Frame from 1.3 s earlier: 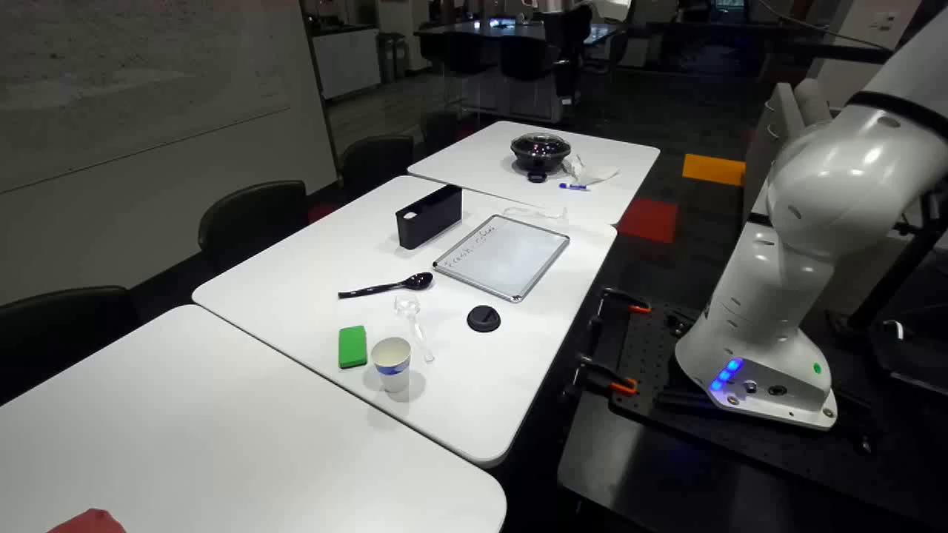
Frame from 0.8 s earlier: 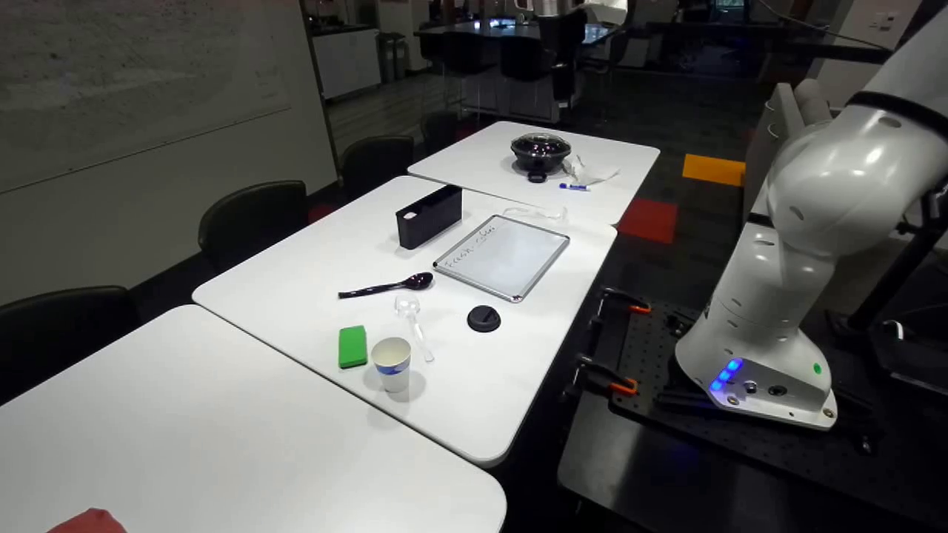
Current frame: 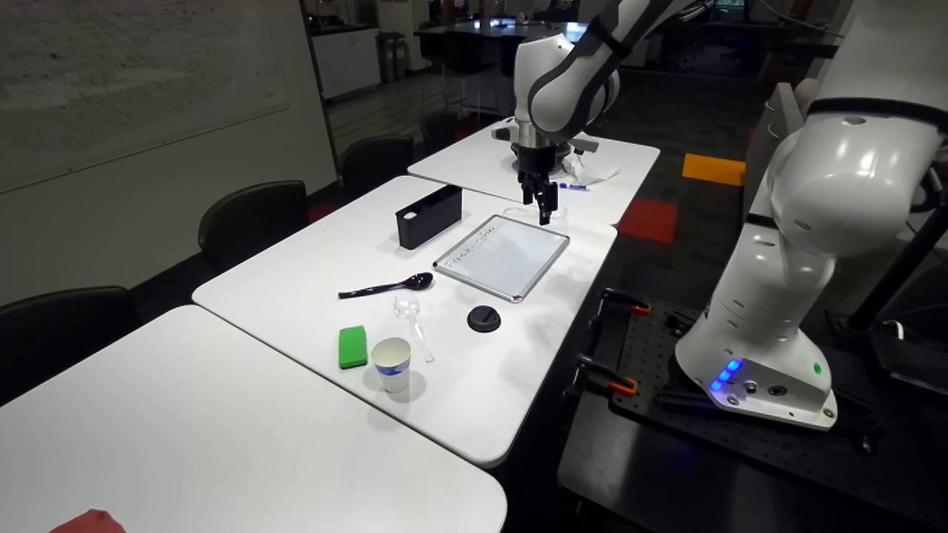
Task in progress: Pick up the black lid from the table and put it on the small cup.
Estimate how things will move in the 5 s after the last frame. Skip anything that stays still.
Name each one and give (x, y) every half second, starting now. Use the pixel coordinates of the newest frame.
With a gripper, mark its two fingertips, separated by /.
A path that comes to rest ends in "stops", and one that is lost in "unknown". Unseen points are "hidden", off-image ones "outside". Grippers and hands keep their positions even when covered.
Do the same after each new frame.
black round lid: (483, 318) (483, 318) (483, 318) (483, 318) (483, 318) (483, 318) (483, 318) (482, 318) (477, 320) (457, 321) (434, 322)
gripper: (527, 203)/(543, 223) (526, 202)/(541, 221) (513, 241)/(528, 260) (501, 272)/(514, 294) (490, 284)/(503, 307) (482, 297)/(497, 320) (476, 302)/(492, 326) (475, 307)/(488, 326) (472, 310)/(484, 326) (449, 305)/(464, 325) (421, 307)/(439, 328)

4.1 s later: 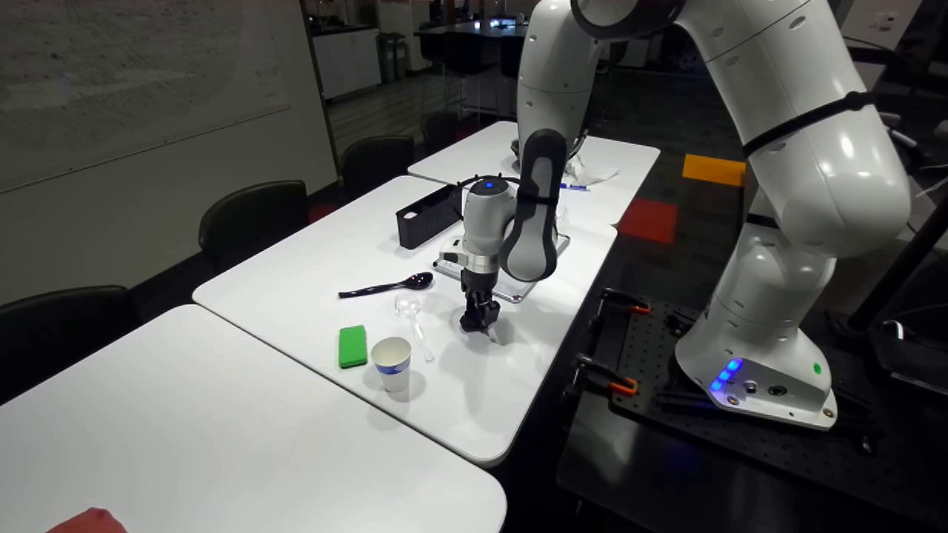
black round lid: (477, 320) (454, 321) (431, 322) (409, 323) (405, 329) (402, 335) (398, 341) (393, 348) stops
gripper: (471, 310)/(483, 326) (445, 305)/(461, 325) (418, 308)/(436, 330) (397, 310)/(418, 331) (389, 306)/(410, 327) (388, 316)/(410, 336) (387, 329)/(411, 349) (383, 332)/(406, 351) (379, 337)/(402, 356) stops

